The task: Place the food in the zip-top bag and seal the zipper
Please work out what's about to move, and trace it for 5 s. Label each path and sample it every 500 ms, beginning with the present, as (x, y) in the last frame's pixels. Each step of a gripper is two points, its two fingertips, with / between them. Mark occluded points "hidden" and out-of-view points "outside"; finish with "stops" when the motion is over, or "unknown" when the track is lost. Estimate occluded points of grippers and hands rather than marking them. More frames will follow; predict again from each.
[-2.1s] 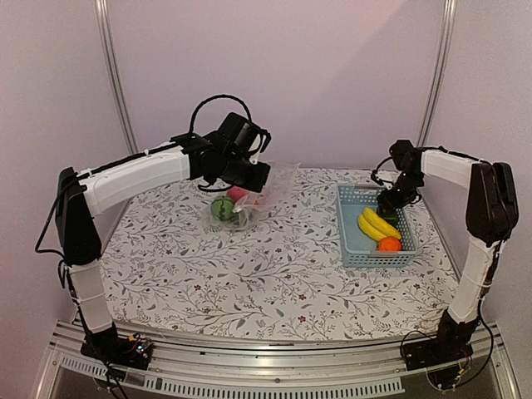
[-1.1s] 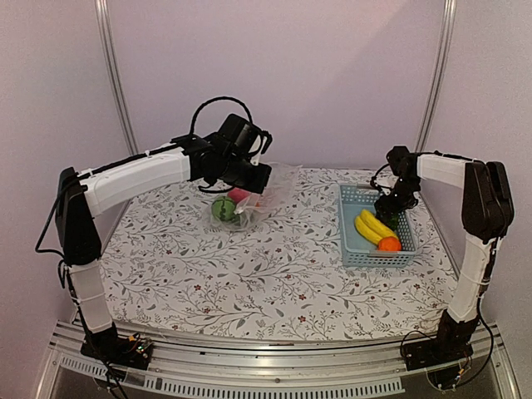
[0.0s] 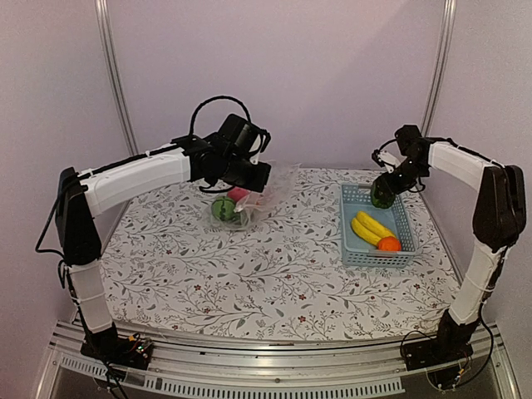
clear zip-top bag: (250, 199) (252, 199) (255, 200) (257, 200) (259, 199) (260, 199) (261, 201) (263, 202) (262, 203) (259, 204) (257, 204)
green bell pepper: (382, 195) (347, 172) (307, 155) (289, 167) (284, 173) (283, 177) (280, 187) (276, 207) (275, 211) stops
small striped watermelon: (224, 209) (228, 211) (234, 213) (236, 215) (242, 218) stops
red fruit: (238, 197) (242, 197) (247, 198) (249, 199) (253, 202) (254, 203) stops
robot's left gripper: (262, 180)/(263, 180) (263, 180)/(263, 180) (266, 176)/(267, 176) (267, 175)/(267, 175) (265, 171)/(265, 171) (266, 171)/(267, 171) (267, 172)/(267, 172) (265, 175)/(265, 175) (266, 176)/(267, 176) (257, 177)/(263, 179) (251, 176)/(251, 176)
robot's right gripper: (377, 196)/(391, 190) (345, 161)/(355, 153) (312, 157)/(318, 147) (294, 171)/(299, 162) (288, 178)/(295, 171) (282, 179)/(294, 173) (282, 177)/(298, 168) (303, 196)/(302, 177) (288, 216)/(284, 199) (285, 201)/(285, 200) (282, 190)/(282, 189)

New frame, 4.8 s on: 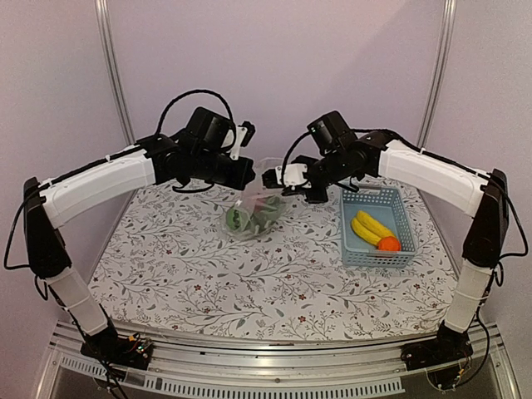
clear zip-top bag: (257, 204) (258, 204) (264, 198) stops
yellow banana bunch: (372, 228) (372, 228) (372, 228) (372, 228) (372, 228) (376, 210) (375, 175) (360, 134) (321, 124) (295, 126) (283, 140)
robot's right gripper: (284, 195)/(284, 194) (283, 194)/(281, 180) (352, 184)/(355, 173) (365, 210)/(373, 204) (362, 223)/(369, 220) (367, 209)/(372, 206) (368, 170)/(373, 168) (357, 134)/(360, 130) (323, 119)/(325, 113) (292, 129)/(292, 123) (284, 140)/(284, 134)

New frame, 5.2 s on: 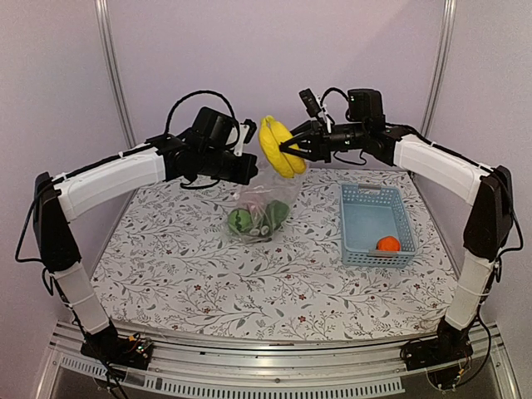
clear zip-top bag: (265, 200) (260, 202) (260, 201) (258, 204) (258, 206) (256, 204) (253, 200) (251, 194) (253, 189) (250, 193) (253, 197)
green bell pepper: (276, 214) (274, 213) (272, 216) (271, 218) (269, 220) (267, 220) (265, 218) (262, 215) (261, 212) (253, 212) (251, 214)
yellow banana bunch: (280, 147) (272, 170) (271, 196) (271, 204) (270, 208) (269, 205) (264, 197) (260, 191) (256, 192) (252, 199) (256, 208)
small striped watermelon: (240, 221) (239, 220) (239, 220) (239, 221) (239, 222) (239, 220) (232, 221) (229, 217) (233, 213) stops
red fruit: (257, 209) (255, 209) (255, 210) (255, 211) (255, 212) (255, 212) (250, 214) (248, 209) (249, 204) (250, 200) (254, 199)
robot's left gripper: (255, 172)/(255, 172) (251, 170)/(251, 170) (250, 170)/(250, 170) (251, 174)/(251, 174) (248, 179)/(250, 179) (251, 166)/(251, 166) (240, 147)/(240, 147) (250, 140)/(251, 140) (244, 145)/(244, 145) (237, 152)/(237, 152) (236, 176)/(237, 176)
robot's right gripper: (281, 148)/(281, 142) (276, 159)/(276, 152) (281, 174)/(282, 162) (275, 199)/(274, 186) (275, 199)/(274, 190) (270, 186)/(270, 186) (262, 175)/(262, 174) (263, 158)/(263, 157) (260, 170)/(260, 167) (262, 184)/(262, 175) (341, 181)/(344, 172)

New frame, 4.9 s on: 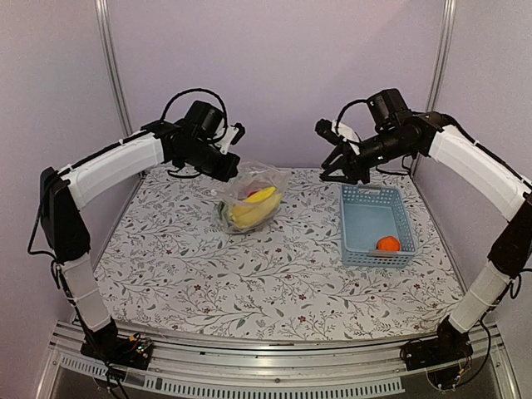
orange: (388, 245) (388, 245) (388, 245) (388, 246) (388, 247) (386, 237) (383, 228) (347, 183) (293, 171) (274, 187) (269, 207)
robot's left gripper: (235, 174)/(236, 174) (242, 170)/(242, 170) (244, 169)/(245, 169) (246, 172)/(246, 172) (250, 173)/(250, 173) stops
robot's right gripper: (322, 179)/(323, 168) (383, 207)/(391, 198) (386, 229)/(399, 216) (386, 239)/(399, 227) (386, 247)/(398, 237) (385, 249)/(396, 241) (382, 229)/(393, 222) (348, 177)/(356, 166) (294, 174)/(298, 158) (274, 189)/(280, 172) (269, 199)/(276, 176)

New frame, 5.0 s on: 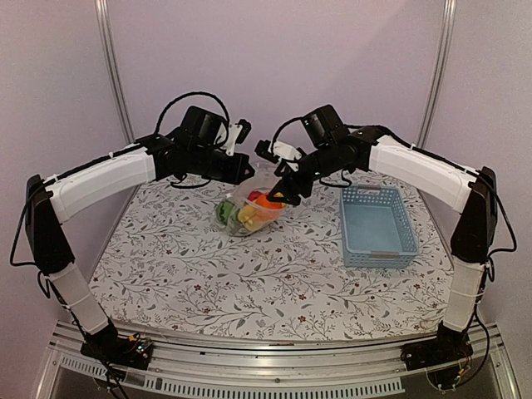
clear zip-top bag: (254, 200) (252, 201) (251, 203) (251, 203) (254, 208) (255, 217) (253, 216) (251, 215) (245, 215) stops
green bell pepper: (252, 218) (252, 218) (251, 218) (254, 221) (264, 234) (268, 245) (266, 243) (264, 243) (254, 245) (251, 247) (249, 248)
yellow banana bunch: (259, 213) (259, 213) (257, 214) (257, 214) (261, 218) (261, 225) (254, 223) (250, 222) (242, 223) (239, 225) (237, 227)
orange: (269, 207) (267, 208) (266, 209) (268, 206) (272, 201) (268, 206) (256, 205) (251, 205) (244, 206) (241, 208) (239, 210)
small striped watermelon: (228, 212) (228, 212) (228, 212) (228, 218) (229, 240) (229, 259) (226, 257) (224, 255) (214, 253) stops
red fruit: (256, 199) (256, 199) (255, 199) (253, 206) (249, 229) (248, 243) (246, 242) (243, 241) (236, 242) stops
robot's left gripper: (253, 174)/(254, 174) (253, 173)/(254, 173) (255, 174)/(256, 174) (230, 164)/(245, 167) (201, 186)/(214, 195) (219, 184)/(229, 195) (219, 182)/(224, 185) (221, 182)/(221, 182) (214, 180)/(214, 180) stops
robot's right gripper: (269, 199)/(276, 176) (273, 216)/(273, 193) (259, 217)/(259, 202) (253, 205)/(253, 204) (260, 176)/(260, 176) (254, 181)/(254, 181) (250, 177)/(250, 177) (249, 179)/(251, 171) (312, 158)/(318, 141) (301, 193)/(301, 175) (288, 185)/(287, 178)

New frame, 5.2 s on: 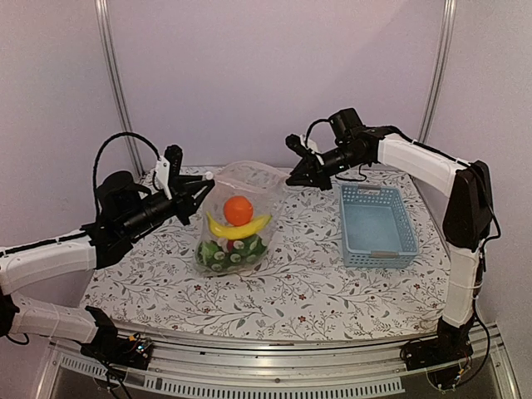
clear zip-top bag: (240, 217) (248, 217) (268, 218) (270, 217) (263, 221) (261, 227) (260, 233) stops
green bell pepper: (249, 249) (253, 247) (274, 248) (275, 247) (271, 251) (269, 255) (267, 260) stops
yellow banana bunch: (237, 228) (245, 227) (264, 228) (267, 228) (262, 229) (260, 234) (258, 239) (256, 243) stops
orange: (238, 210) (246, 210) (265, 210) (268, 210) (263, 211) (260, 216) (257, 221) (254, 225) (250, 227) (243, 228) (242, 230)
small striped watermelon: (209, 254) (217, 249) (238, 249) (238, 248) (227, 253) (225, 257) (223, 261) (221, 264) stops
red fruit: (233, 245) (237, 243) (257, 244) (258, 244) (252, 248) (250, 252) (248, 256) (245, 259) stops
robot's left gripper: (209, 178)/(213, 182) (213, 182)/(213, 182) (227, 187)/(227, 187) (234, 177)/(235, 177) (255, 179)/(255, 179) (246, 190)/(247, 190) (245, 190)/(245, 191) (245, 192)/(245, 192) (241, 193)/(241, 193) (230, 192)/(230, 193) (228, 193)/(228, 193)
robot's right gripper: (288, 184)/(288, 182) (299, 186)/(299, 186) (325, 183)/(325, 183) (335, 190)/(334, 178) (290, 174)/(287, 152) (257, 194)/(251, 173) (247, 189)/(244, 177) (244, 189)/(242, 182) (243, 187)/(242, 184) (263, 188)/(262, 186) (309, 192)/(309, 190)

